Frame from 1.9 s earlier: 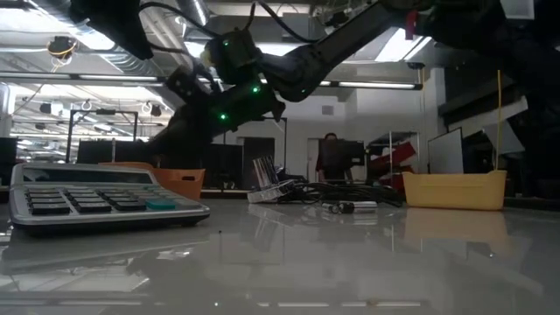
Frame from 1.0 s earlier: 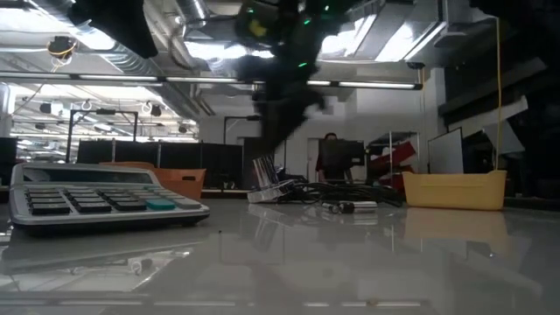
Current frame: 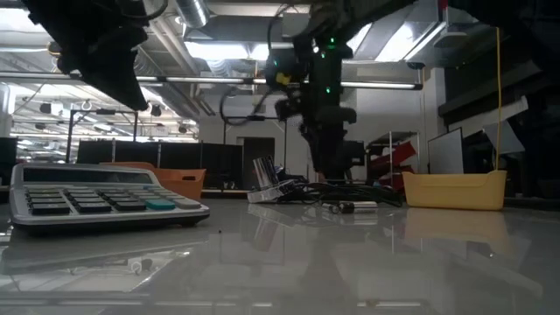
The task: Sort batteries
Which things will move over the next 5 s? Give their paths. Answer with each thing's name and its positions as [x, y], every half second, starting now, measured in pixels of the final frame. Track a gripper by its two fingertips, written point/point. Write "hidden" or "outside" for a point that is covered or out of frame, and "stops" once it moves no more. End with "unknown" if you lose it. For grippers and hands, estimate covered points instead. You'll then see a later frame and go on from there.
black and copper battery: [333, 208] [333, 208] [333, 208] [308, 192] [247, 151] [193, 120] [198, 152] [227, 200] [236, 217] stops
robot's left gripper: [143, 107]/[148, 107] [145, 117]/[149, 118] [145, 118]/[149, 118] [145, 118]/[149, 118] [144, 118]/[149, 118] [144, 118]/[148, 118] [145, 117]/[149, 117] [159, 112]/[162, 111] stops
robot's right gripper: [325, 168]/[320, 168] [335, 203]/[331, 201] [334, 205]/[334, 205] [329, 198]/[329, 198] [272, 159]/[272, 159] [191, 108]/[191, 108] [178, 123]/[179, 122] [192, 136]/[195, 132] [277, 170]/[267, 178] [293, 208]/[276, 211] [277, 213]/[265, 213]

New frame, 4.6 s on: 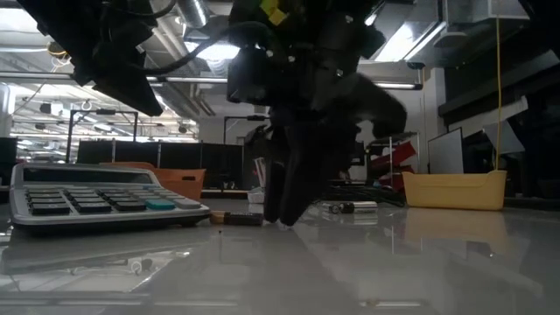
black and copper battery: [236, 219] [236, 219] [236, 219] [236, 218] [236, 217] [234, 215] [223, 196] [195, 143] [176, 129] hidden hidden
robot's left gripper: [158, 112]/[162, 112] [158, 112]/[162, 112] [158, 112]/[162, 112] [158, 112]/[162, 112] [158, 112]/[162, 112] [158, 112]/[162, 112] [158, 112]/[162, 112] [154, 89]/[157, 86] [152, 75]/[156, 71] [162, 82]/[166, 78] [163, 122]/[167, 118]
robot's right gripper: [282, 216]/[268, 214] [274, 212]/[264, 212] [249, 201]/[245, 204] [232, 210]/[232, 207] [233, 224]/[234, 219] [229, 220]/[229, 220] [210, 190]/[210, 190] [184, 135]/[184, 135] [171, 127]/[174, 127] [188, 144]/[196, 145] [207, 172]/[199, 170]

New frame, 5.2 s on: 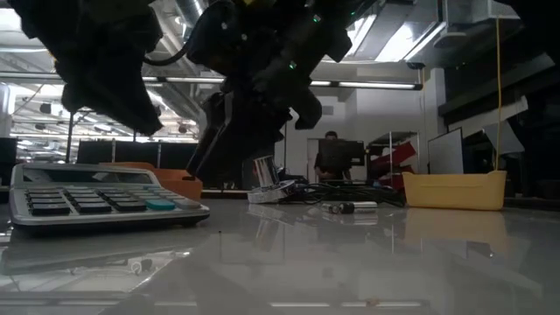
silver desk calculator: [103, 199] [103, 199] [94, 198] [78, 197] [62, 197] [48, 198] stops
robot's left gripper: [155, 132]/[159, 128] [154, 160]/[158, 155] [126, 191]/[130, 186] [86, 193]/[89, 189] [65, 182]/[67, 179] [66, 182]/[66, 179] [57, 185]/[56, 184] stops
robot's right gripper: [197, 167]/[190, 165] [200, 171]/[194, 167] [202, 173]/[196, 169] [201, 173]/[197, 170] [193, 168]/[205, 173] [182, 176]/[203, 183] [180, 195]/[203, 197] [180, 197]/[203, 200] [187, 210]/[209, 209] [188, 219]/[199, 216] [184, 212]/[186, 211]

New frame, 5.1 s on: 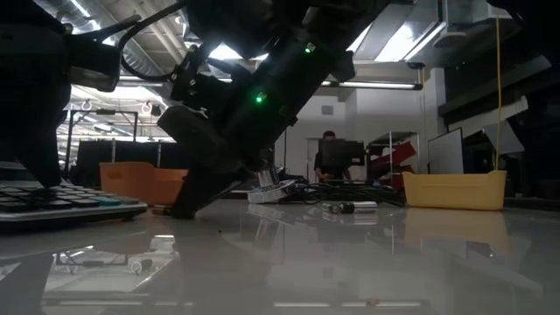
black and copper battery: [173, 211] [174, 178] [178, 146] hidden hidden hidden hidden hidden hidden hidden hidden
robot's left gripper: [57, 185]/[57, 184] [59, 185]/[59, 183] [59, 185]/[59, 183] [61, 184]/[61, 182] [80, 172]/[80, 169] [194, 125]/[197, 121] [260, 94]/[264, 89] [317, 104]/[321, 102] [334, 139]/[338, 139] [334, 141]/[339, 141] [333, 144]/[337, 144]
robot's right gripper: [183, 211]/[186, 211] [172, 174]/[173, 174] [177, 142]/[179, 142] [174, 138]/[184, 140] [206, 138]/[214, 138] [298, 121]/[296, 121] [363, 73]/[357, 77] [430, 102]/[421, 104] [399, 158]/[390, 157] [367, 180]/[359, 180] [361, 205]/[353, 204]

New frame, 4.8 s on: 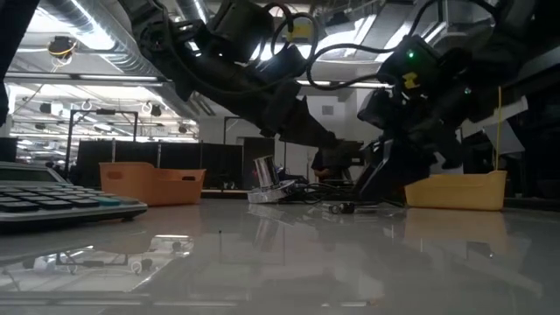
silver and black battery: [358, 207] [355, 208] [352, 208] [369, 191] [396, 159] [420, 147] hidden hidden hidden hidden hidden
silver and black battery: [361, 205] [362, 206] [364, 207] [369, 207] stops
robot's left gripper: [333, 144]/[337, 144] [332, 145]/[337, 145] [332, 145]/[336, 145] [329, 151]/[333, 151] [325, 157]/[329, 158] [325, 157]/[329, 158] [325, 157]/[329, 158] [325, 157]/[329, 157] [325, 157]/[329, 157] [327, 142]/[331, 142] [256, 87]/[256, 79]
robot's right gripper: [361, 195]/[353, 194] [364, 216]/[356, 214] [358, 214]/[356, 214] [362, 194]/[360, 194] [401, 155]/[400, 154] [430, 145]/[429, 143] [430, 146]/[429, 140] [406, 145]/[402, 145] [381, 196]/[375, 194] [381, 215]/[375, 212] [380, 215]/[380, 215]

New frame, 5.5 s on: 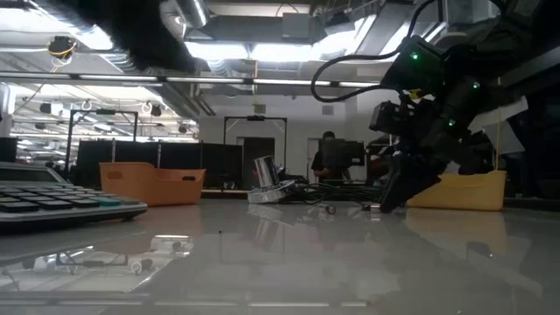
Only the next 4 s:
silver and black battery: [378, 207] [390, 185] hidden hidden hidden hidden hidden hidden hidden
robot's left gripper: [197, 68]/[197, 61] [155, 110]/[154, 103] [148, 112]/[147, 107] [145, 103]/[145, 96] stops
robot's right gripper: [382, 206]/[382, 206] [401, 178]/[400, 178] [370, 158]/[370, 158] [327, 162]/[329, 160] [311, 180]/[317, 183] [290, 184]/[297, 186] [289, 182]/[296, 184] [276, 193]/[284, 196] [282, 204]/[289, 206]

